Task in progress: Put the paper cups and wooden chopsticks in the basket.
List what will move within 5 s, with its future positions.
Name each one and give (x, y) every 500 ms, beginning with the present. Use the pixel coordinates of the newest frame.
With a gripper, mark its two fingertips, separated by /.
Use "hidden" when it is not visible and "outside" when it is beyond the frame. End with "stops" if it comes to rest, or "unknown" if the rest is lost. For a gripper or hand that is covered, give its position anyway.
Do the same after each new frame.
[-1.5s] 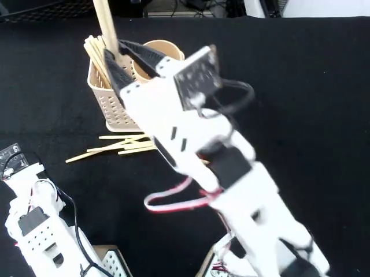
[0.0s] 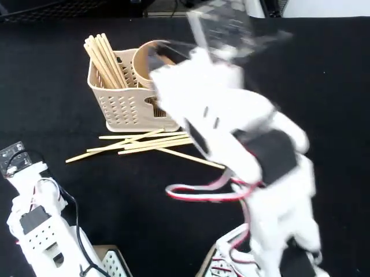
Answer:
wooden chopstick: (175, 141) (175, 141) (175, 141) (175, 141) (175, 141) (174, 141) (172, 140) (165, 128) (159, 116) (142, 99) (107, 74)
wooden chopstick: (169, 145) (169, 145) (169, 145) (169, 145) (169, 145) (168, 146) (166, 148) (159, 135) (153, 122) (136, 105) (102, 79)
left gripper: (36, 192)/(40, 190) (74, 180)/(79, 184) (111, 167)/(118, 178) (149, 155)/(157, 171) (147, 144)/(156, 158) (145, 146)/(152, 155) (143, 153)/(147, 158) (133, 148)/(137, 152) (123, 143)/(128, 146) (110, 134)/(116, 136) (93, 119)/(99, 119)
right gripper: (150, 49)/(161, 42) (192, 89)/(202, 85) (234, 129)/(243, 128) (276, 168)/(284, 170) stops

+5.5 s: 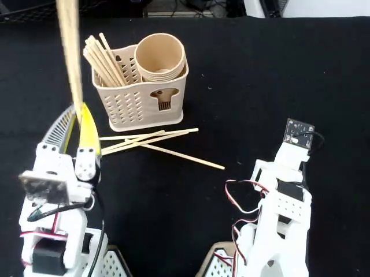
wooden chopstick: (72, 49) (50, 43) (70, 19) (94, 7) (102, 13) (106, 22) (118, 43) (131, 66) stops
wooden chopstick: (69, 53) (45, 45) (67, 23) (92, 10) (100, 16) (103, 26) (112, 46) (123, 69) stops
left gripper: (75, 104)/(83, 103) (69, 89)/(79, 85) (78, 53)/(87, 50) (93, 29)/(100, 28) (99, 37)/(107, 36) (104, 53)/(110, 50) (105, 55)/(113, 52) (106, 55)/(114, 51) (90, 57)/(100, 56) (68, 125)/(77, 126) (66, 141)/(75, 141)

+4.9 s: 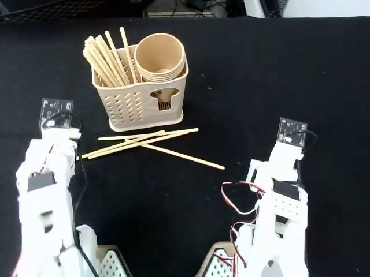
beige perforated basket: (141, 87) (141, 87) (141, 87) (141, 87) (142, 87) (142, 87) (146, 88) (151, 89) (152, 89) (153, 89) (157, 90)
stack of paper cups: (161, 65) (161, 65) (161, 65) (161, 65) (161, 65) (162, 65) (166, 64) (171, 63) (172, 62) (173, 62) (175, 62)
bundle of wooden chopsticks: (110, 74) (110, 74) (110, 74) (110, 75) (111, 75) (112, 75) (116, 77) (121, 80) (122, 80) (123, 81) (127, 83)
pair of wooden chopsticks: (117, 72) (117, 72) (117, 72) (118, 72) (118, 72) (119, 72) (122, 75) (126, 77) (128, 77) (129, 78) (132, 80)
wooden chopstick: (131, 66) (131, 66) (131, 66) (131, 66) (132, 66) (132, 66) (135, 68) (138, 70) (139, 70) (140, 70) (142, 72)
wooden chopstick: (123, 69) (123, 69) (123, 69) (123, 69) (123, 70) (123, 70) (126, 72) (129, 73) (131, 74) (132, 74) (134, 77)
wooden chopstick: (149, 134) (149, 134) (149, 134) (148, 134) (148, 134) (147, 133) (145, 138) (145, 143) (144, 144) (144, 144) (147, 156)
wooden chopstick: (116, 146) (116, 146) (116, 146) (116, 146) (116, 146) (116, 146) (116, 156) (116, 163) (116, 164) (116, 164) (116, 170)
wooden chopstick: (139, 145) (139, 145) (139, 145) (139, 145) (139, 145) (139, 146) (140, 156) (140, 163) (140, 163) (140, 163) (141, 171)
left gripper: (65, 140)/(74, 141) (71, 144)/(80, 141) (83, 140)/(91, 133) (91, 140)/(99, 129) (95, 145)/(103, 134) (98, 149)/(106, 138) (95, 158)/(106, 148) (92, 163)/(105, 151) (90, 163)/(104, 151) (93, 165)/(107, 153) (98, 174)/(110, 164)
right gripper: (270, 168)/(278, 170) (270, 168)/(278, 170) (270, 168)/(278, 170) (270, 168)/(278, 170) (270, 168)/(278, 170) (270, 168)/(278, 170) (270, 168)/(278, 170) (270, 168)/(278, 170) (267, 162)/(275, 163) (262, 162)/(271, 163) (261, 162)/(269, 163)

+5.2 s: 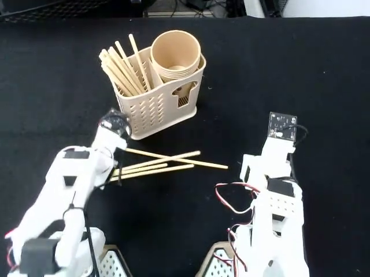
beige perforated basket: (158, 91) (158, 91) (158, 91) (158, 90) (154, 89) (149, 84) (147, 81) (147, 81) (148, 81) (151, 83) (158, 81)
stack of paper cups: (177, 61) (177, 61) (177, 61) (176, 61) (173, 61) (167, 60) (163, 65) (162, 66) (164, 67) (169, 68) (177, 64)
bundle of wooden chopsticks: (129, 84) (129, 84) (129, 84) (128, 84) (124, 79) (120, 66) (125, 54) (127, 52) (127, 53) (129, 56) (133, 58)
pair of wooden chopsticks: (134, 81) (134, 81) (134, 81) (133, 81) (129, 76) (126, 63) (130, 52) (132, 50) (133, 50) (136, 54) (139, 56)
wooden chopstick: (143, 73) (143, 73) (143, 73) (143, 72) (140, 70) (138, 60) (140, 52) (140, 50) (141, 51) (143, 55) (144, 57)
wooden chopstick: (136, 78) (136, 78) (136, 78) (135, 78) (132, 74) (130, 62) (136, 52) (137, 50) (137, 50) (139, 54) (140, 57)
left gripper: (100, 180)/(112, 171) (98, 151)/(112, 147) (97, 128)/(110, 122) (102, 114)/(115, 108) (102, 102)/(114, 97) (97, 92)/(105, 87) (105, 96)/(113, 92) (102, 81)/(109, 77) (98, 67)/(104, 63) (102, 78)/(109, 74) (103, 85)/(110, 81)
right gripper: (261, 162)/(269, 163) (261, 162)/(269, 163) (244, 106)/(251, 106) (223, 73)/(230, 71) (201, 78)/(207, 77) (194, 87)/(201, 85) (188, 98)/(194, 96) (187, 100)/(193, 97) (188, 97)/(195, 95) (193, 89)/(199, 87) (203, 82)/(210, 80)

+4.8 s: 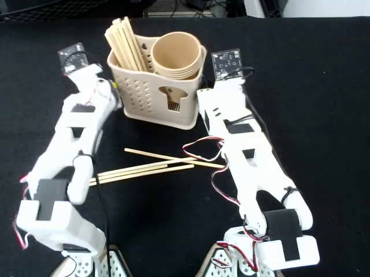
beige perforated basket: (157, 81) (160, 82) (162, 83) (161, 81) (158, 77) (159, 77) (159, 77) (162, 78) stops
bundle of wooden chopsticks: (131, 58) (136, 57) (138, 57) (138, 52) (138, 45) (139, 46) (139, 46) (141, 46) stops
pair of wooden chopsticks: (137, 57) (142, 56) (143, 55) (144, 51) (143, 45) (144, 46) (144, 46) (146, 46) stops
wooden chopstick: (141, 57) (147, 57) (150, 57) (150, 53) (149, 47) (150, 48) (150, 48) (152, 48) stops
wooden chopstick: (138, 57) (144, 56) (146, 56) (146, 52) (146, 46) (147, 46) (147, 46) (149, 46) stops
left gripper: (110, 89)/(117, 85) (94, 78)/(100, 74) (97, 76)/(103, 72) (111, 81)/(118, 77) (111, 82)/(118, 78) (82, 63)/(88, 59) (106, 56)/(112, 52) (112, 63)/(118, 59) (118, 71)/(124, 67) (116, 98)/(124, 97) (113, 130)/(121, 131)
right gripper: (201, 83)/(208, 81) (206, 81)/(213, 80) (208, 81)/(214, 79) (206, 80)/(213, 78) (206, 81)/(212, 80) (221, 93)/(228, 91) (223, 109)/(229, 107) (223, 104)/(229, 102) (222, 99)/(228, 97) (228, 108)/(234, 107) (234, 122)/(242, 121)

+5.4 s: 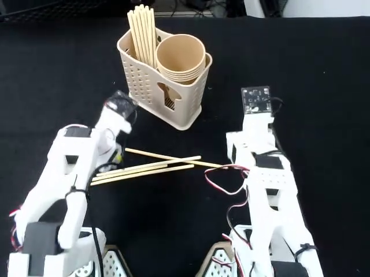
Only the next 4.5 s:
wooden chopstick: (115, 175) (115, 174) (115, 175) (116, 178) (116, 181) (118, 189) (121, 198) (123, 204) stops
wooden chopstick: (141, 175) (141, 175) (141, 174) (141, 175) (140, 175) (145, 191) (152, 211) (156, 223) stops
left gripper: (110, 156)/(120, 159) (115, 163)/(124, 173) (119, 169)/(126, 181) (119, 172)/(125, 182) (119, 178)/(124, 186) (117, 182)/(122, 189) (114, 184)/(119, 190) (113, 191)/(117, 197) (140, 215)/(147, 227) (148, 212)/(156, 226)
right gripper: (240, 133)/(247, 132) (239, 140)/(246, 139) (238, 144)/(246, 144) stops

